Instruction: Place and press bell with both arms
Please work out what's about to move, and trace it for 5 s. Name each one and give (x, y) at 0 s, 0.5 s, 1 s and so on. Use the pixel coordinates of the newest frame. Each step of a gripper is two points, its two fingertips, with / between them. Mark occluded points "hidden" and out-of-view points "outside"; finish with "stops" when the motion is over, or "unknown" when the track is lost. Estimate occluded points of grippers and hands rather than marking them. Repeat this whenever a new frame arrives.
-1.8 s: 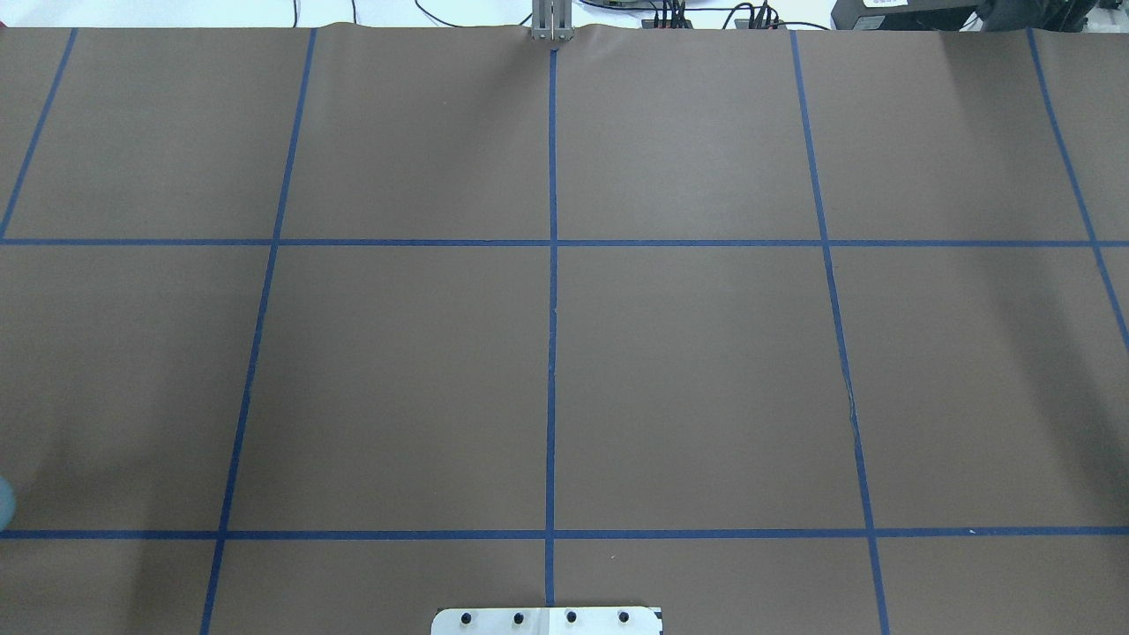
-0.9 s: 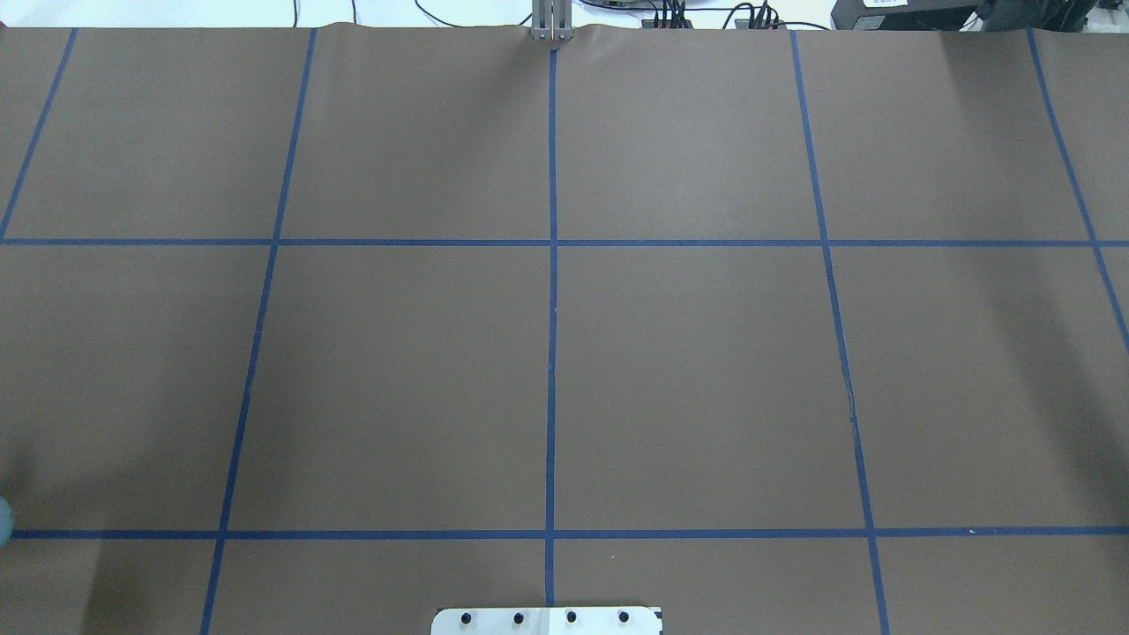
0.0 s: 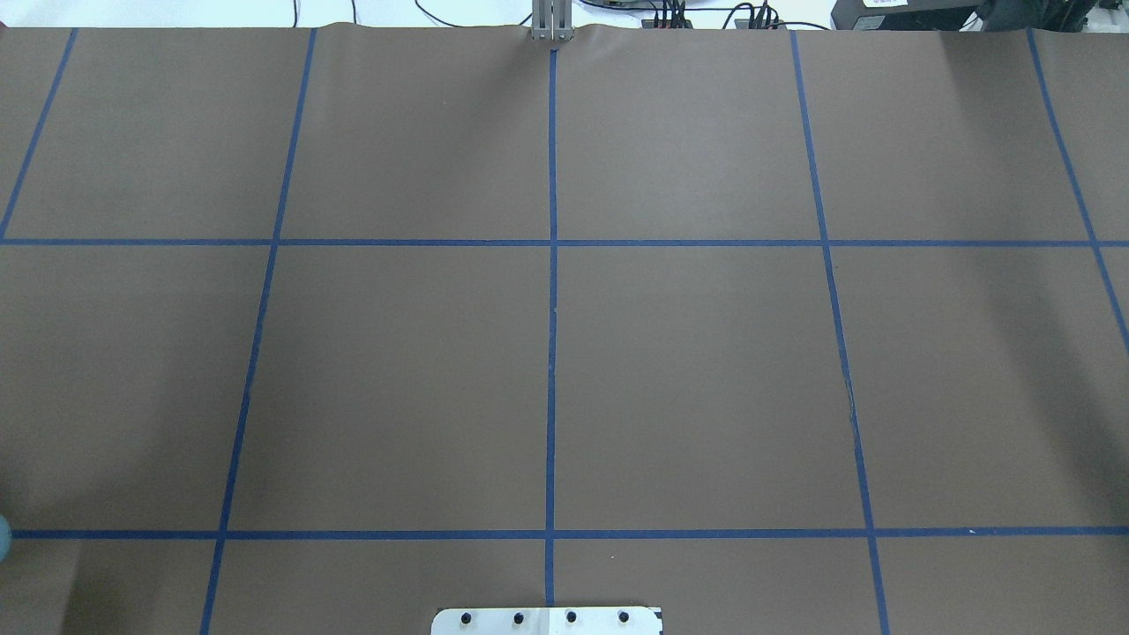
robot's left gripper: outside outside outside outside outside outside (20, 273)/(76, 248) (162, 145)/(216, 137) (310, 113)/(359, 114) (458, 182)/(502, 187) (529, 203)/(569, 209)

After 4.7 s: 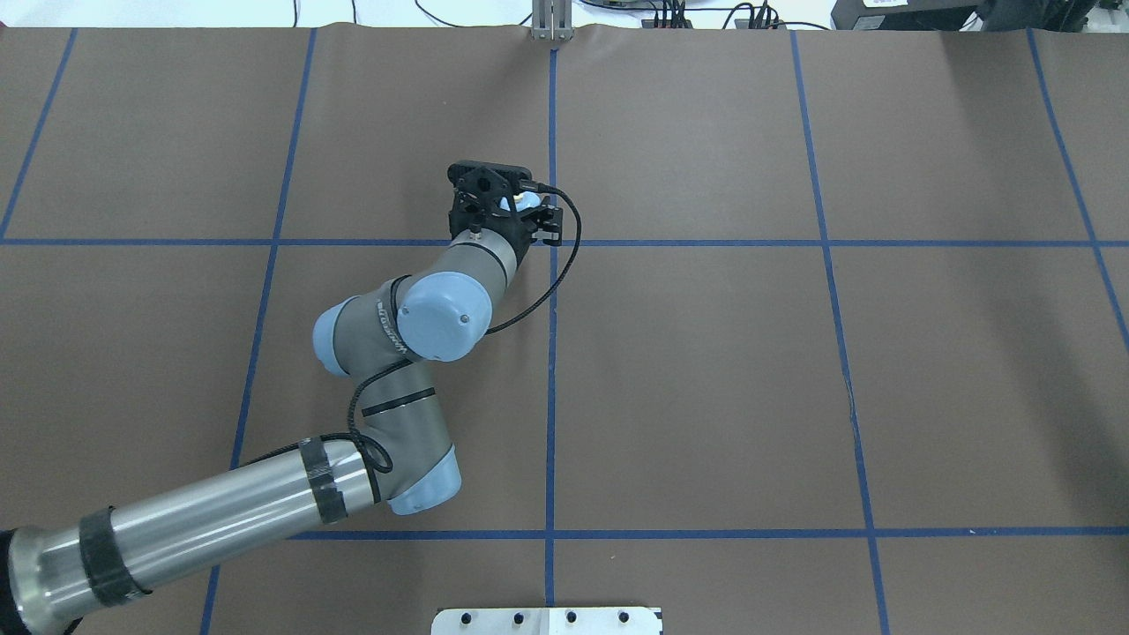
light blue bell: (522, 210) (532, 222) (543, 233) hidden hidden (549, 259) stops
robot's left gripper: (507, 198)/(548, 203) (531, 206)/(572, 212) (532, 220)/(572, 226) (538, 227)/(578, 234) (537, 233)/(595, 243) (536, 187)/(597, 197) (421, 147)/(480, 159) (206, 178)/(265, 197) (3, 260)/(67, 281) outside outside
robot's right gripper: outside outside outside outside outside outside (964, 177)/(1034, 180) (752, 180)/(822, 187) (655, 216)/(670, 217) (601, 234)/(601, 234) (577, 239)/(577, 239)

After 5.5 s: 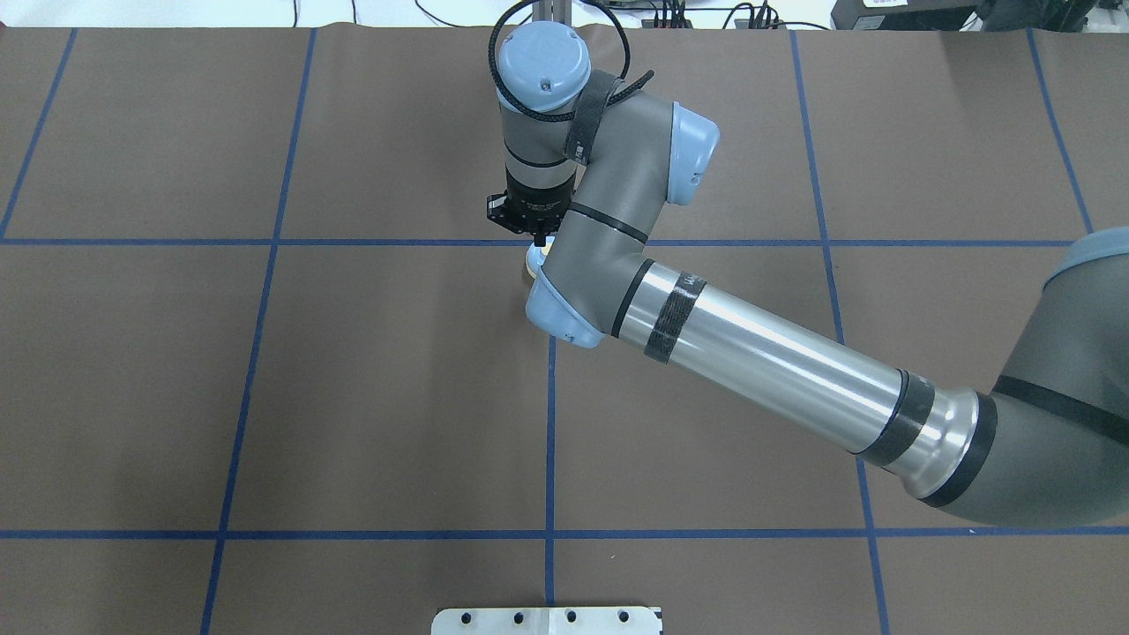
robot's right gripper: (540, 242)/(540, 242) (542, 243)/(542, 243) (545, 245)/(545, 245) (546, 248)/(546, 248) (549, 254)/(549, 254) (547, 248)/(547, 248) (605, 218)/(605, 218) (768, 203)/(769, 203) (908, 191)/(950, 186) (1098, 194)/outside outside

